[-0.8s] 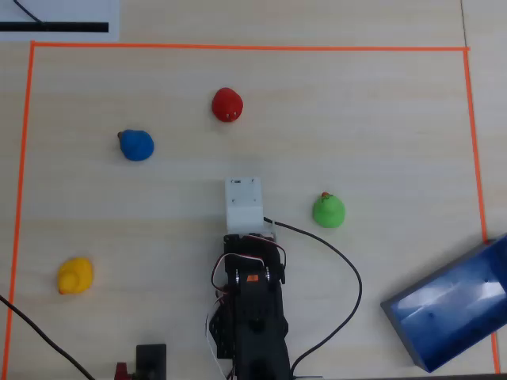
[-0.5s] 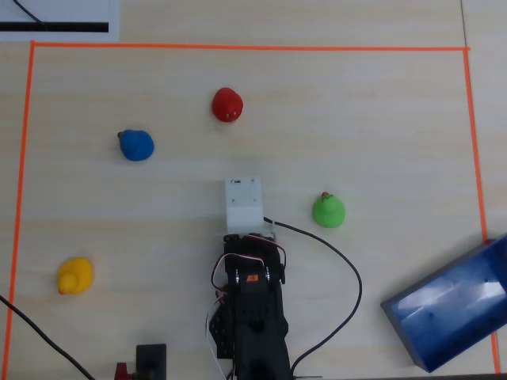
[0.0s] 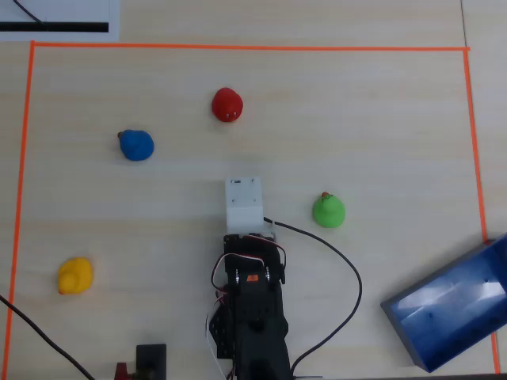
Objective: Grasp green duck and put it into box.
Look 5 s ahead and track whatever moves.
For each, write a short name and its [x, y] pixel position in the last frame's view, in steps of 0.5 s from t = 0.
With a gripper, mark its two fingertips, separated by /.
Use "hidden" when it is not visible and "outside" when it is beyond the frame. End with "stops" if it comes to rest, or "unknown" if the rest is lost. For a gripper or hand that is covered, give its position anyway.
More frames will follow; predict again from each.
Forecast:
green rubber duck: [329, 211] [329, 211] [329, 211] [329, 211] [329, 211] [329, 211] [329, 211] [329, 211] [333, 211] [360, 209] [411, 229]
gripper: [239, 237]/[247, 238] [239, 238]/[246, 238] [239, 238]/[246, 238] [239, 238]/[245, 238] [239, 210]/[241, 210] [344, 129]/[387, 152] [356, 208]/[395, 237] [343, 218]/[381, 246] [342, 220]/[371, 240] [357, 213]/[365, 219] [447, 215]/[453, 223]

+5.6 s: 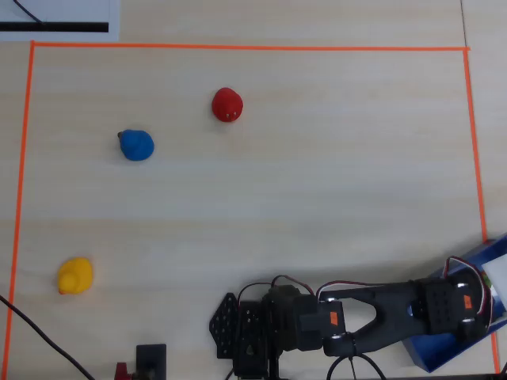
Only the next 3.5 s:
green rubber duck: [474, 290] [460, 301] [453, 302] stops
gripper: [473, 290]/[476, 298] [464, 306]/[472, 324] [464, 289]/[481, 322] [344, 121]/[344, 121] [255, 217]/[255, 217] [239, 237]/[239, 237] stops

